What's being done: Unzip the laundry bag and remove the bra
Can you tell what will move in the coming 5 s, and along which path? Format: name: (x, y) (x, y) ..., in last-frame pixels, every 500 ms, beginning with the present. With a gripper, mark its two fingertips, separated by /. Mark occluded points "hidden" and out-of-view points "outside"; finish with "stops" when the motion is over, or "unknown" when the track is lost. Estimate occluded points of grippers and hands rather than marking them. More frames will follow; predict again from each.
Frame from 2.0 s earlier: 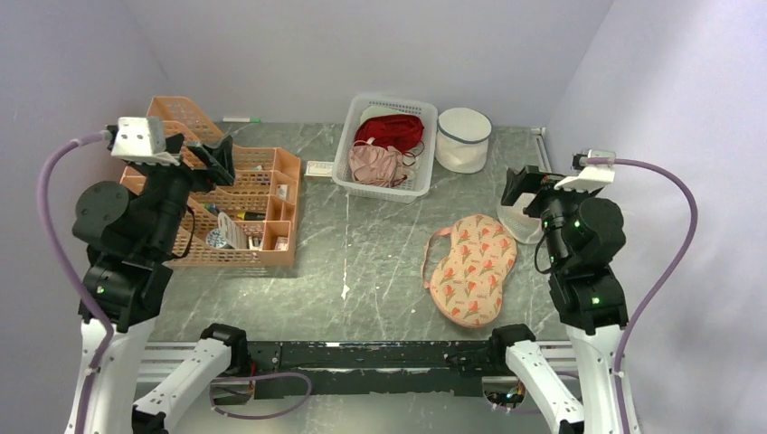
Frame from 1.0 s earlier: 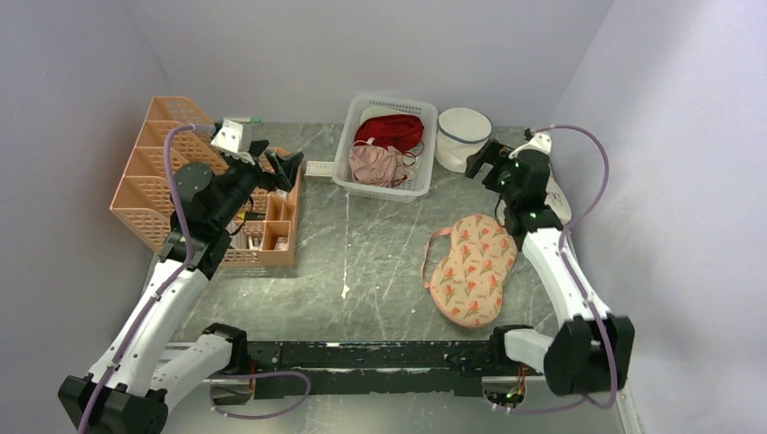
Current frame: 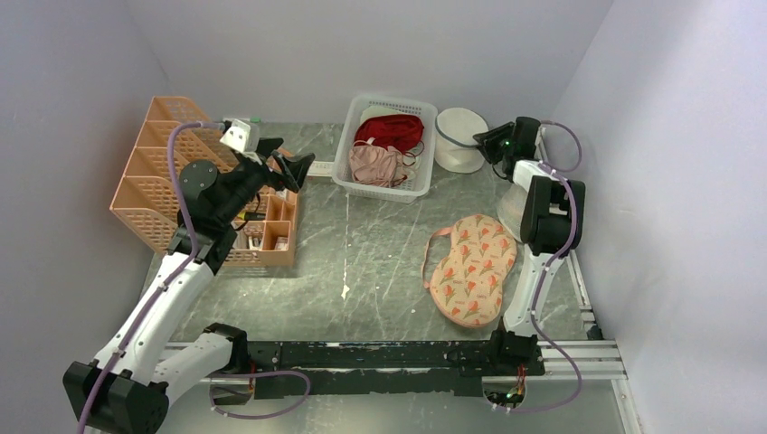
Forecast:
white round mesh laundry bag with blue zipper: (461, 140) (486, 152) (427, 192) (367, 257) (368, 252) (369, 251) (369, 252) (365, 251) (338, 248) stops
robot's left gripper: (284, 140)/(314, 155) (288, 142)/(317, 156) (298, 149)/(325, 162) (296, 151)/(325, 163) (319, 160)/(346, 174) (339, 200)/(362, 209) (335, 234)/(355, 241) (343, 240)/(343, 240) (319, 246)/(319, 246) stops
robot's right gripper: (474, 136)/(478, 145) (495, 135)/(496, 136) (447, 183)/(448, 183) (374, 243)/(374, 243) (379, 236)/(382, 235) (386, 233)/(394, 231) (383, 240)/(399, 234) (381, 247)/(403, 238) (337, 269)/(358, 255) (330, 288)/(344, 279) (330, 273)/(334, 271)

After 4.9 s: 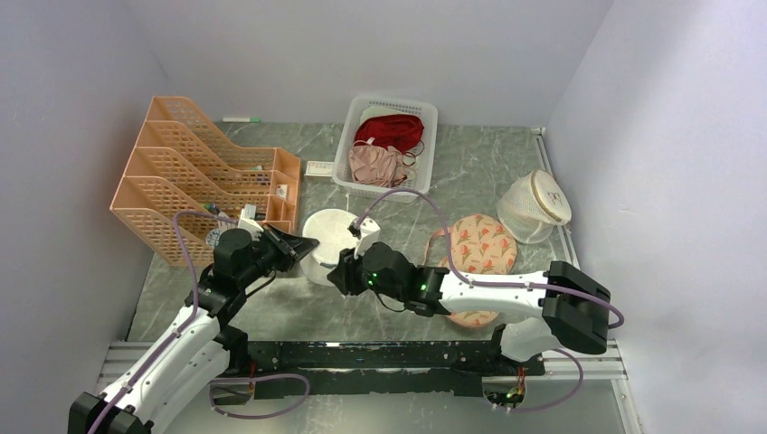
white round mesh laundry bag with blue zipper: (332, 247) (334, 249) (338, 252) (341, 257) (345, 261) (348, 265) stops
robot's left gripper: (317, 241)/(317, 241) (316, 243)/(316, 243) (319, 248)/(321, 246) (299, 226)/(324, 228) (337, 253)/(361, 271) (343, 256)/(364, 270) (358, 259)/(358, 259) (357, 257)/(357, 257) (347, 251)/(368, 266) (361, 241)/(374, 256) (355, 246)/(370, 264)
robot's right gripper: (328, 275)/(336, 271) (344, 271)/(345, 270) (371, 269)/(372, 269) (371, 269)/(372, 268) (370, 261)/(371, 261) (371, 262)/(372, 262) (373, 262)/(374, 262) (386, 256)/(387, 256) (373, 267)/(374, 266) stops

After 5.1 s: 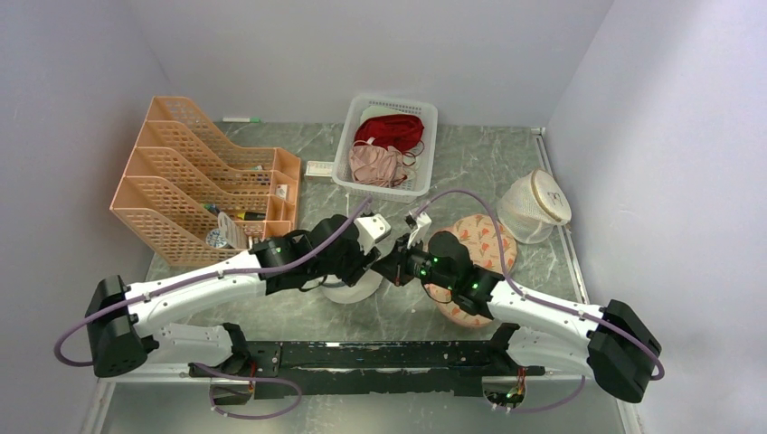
robot's left gripper: (354, 250)/(368, 268) (358, 259)/(360, 261) (358, 256)/(358, 256) (346, 247)/(361, 265) (352, 256)/(355, 259) (353, 256)/(353, 257) (347, 252)/(356, 264) (344, 251)/(357, 267) (351, 260)/(351, 260) (352, 258)/(352, 258) (342, 249)/(357, 267)
robot's right gripper: (372, 265)/(372, 265) (371, 266)/(372, 266) (385, 250)/(386, 249) (372, 261)/(372, 261) (361, 265)/(361, 265) (383, 249)/(384, 249) (382, 255)/(382, 255) (360, 268)/(360, 267) (364, 262)/(365, 261) (384, 251)/(385, 250) (364, 265)/(364, 265)

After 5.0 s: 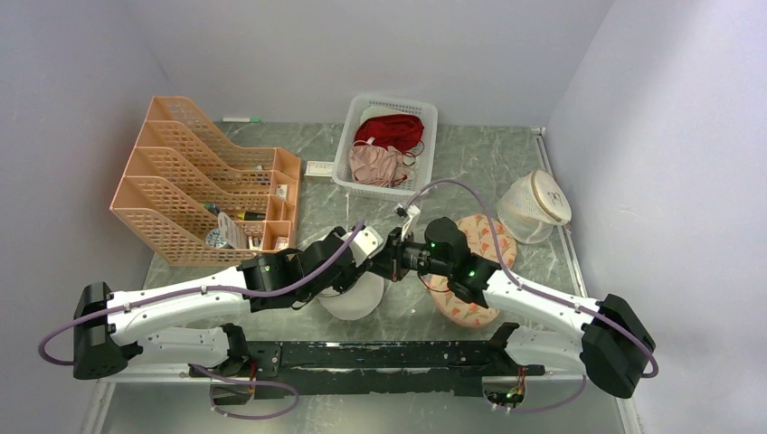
white round mesh laundry bag with blue zipper: (350, 283) (348, 285) (352, 288) (351, 291) (349, 287) (343, 287) (351, 261) (347, 275) (343, 287) (326, 294) (325, 294)
white bra: hidden hidden hidden hidden hidden (342, 294) (352, 265) (355, 264) (355, 267) (342, 275) (340, 276)
robot's left gripper: (342, 249)/(357, 267) (348, 258)/(348, 259) (349, 257)/(349, 258) (344, 255)/(352, 264) (344, 255)/(344, 255) (334, 256)/(334, 256) (330, 244)/(330, 244) (335, 271)/(335, 271) (331, 283)/(331, 283) (298, 272)/(326, 269) (293, 257)/(324, 252)
robot's right gripper: (362, 265)/(363, 265) (362, 260)/(362, 259) (380, 255)/(381, 255) (370, 265)/(371, 264) (370, 248)/(372, 246) (357, 275)/(380, 262) (358, 287)/(386, 275) (400, 240)/(405, 239) (390, 241)/(393, 239) (375, 245)/(395, 235) (350, 255)/(370, 240)

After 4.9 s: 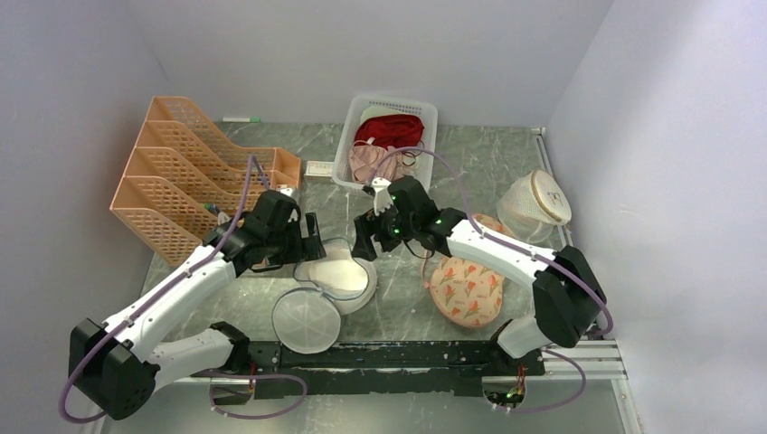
white round mesh laundry bag with blue zipper: (325, 294) (327, 295) (331, 290) (336, 282) (339, 279) stops
white bra: (339, 276) (344, 274) (347, 267) (352, 260) (356, 258) (356, 259) (359, 260) (365, 259) (363, 256) (363, 252) (356, 253)
robot's left gripper: (293, 257)/(324, 253) (289, 247)/(321, 245) (287, 176)/(322, 180) (296, 173)/(330, 183) stops
robot's right gripper: (353, 253)/(373, 239) (343, 254)/(362, 237) (357, 235)/(360, 234) (374, 225)/(376, 224) (375, 228)/(393, 221) (353, 251)/(368, 244) (360, 251)/(379, 244) (364, 256)/(386, 248) (372, 252)/(383, 249) (374, 247)/(381, 244) (372, 242)/(373, 241)

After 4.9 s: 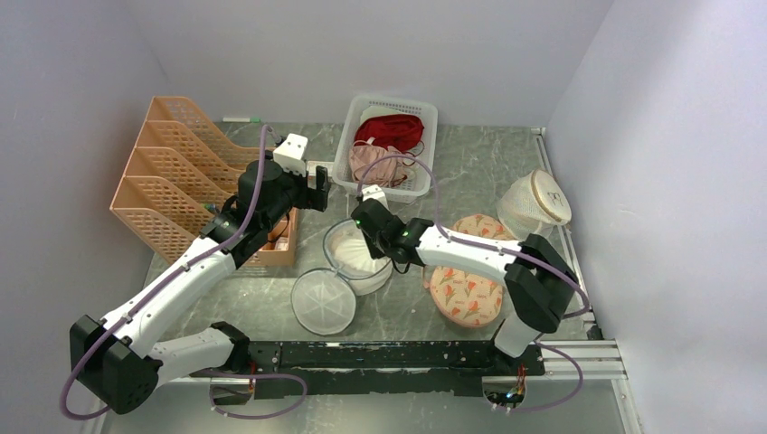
white bra: (358, 253) (349, 252) (348, 240) (353, 230) (370, 199) (390, 161) (405, 128) (396, 130) (385, 145) (386, 150) (381, 151)
robot's left gripper: (294, 172)/(329, 183) (295, 172)/(329, 183) (295, 172)/(329, 183) (287, 169)/(323, 179) (284, 169)/(320, 178) stops
robot's right gripper: (374, 244)/(376, 244) (361, 241)/(362, 240) (358, 230)/(359, 229) (368, 204)/(369, 203) (383, 174)/(385, 174) (409, 116)/(410, 116) (419, 85)/(420, 85) (405, 67)/(406, 67) (391, 155)/(392, 156) (396, 158)/(397, 158) (394, 147)/(415, 150)

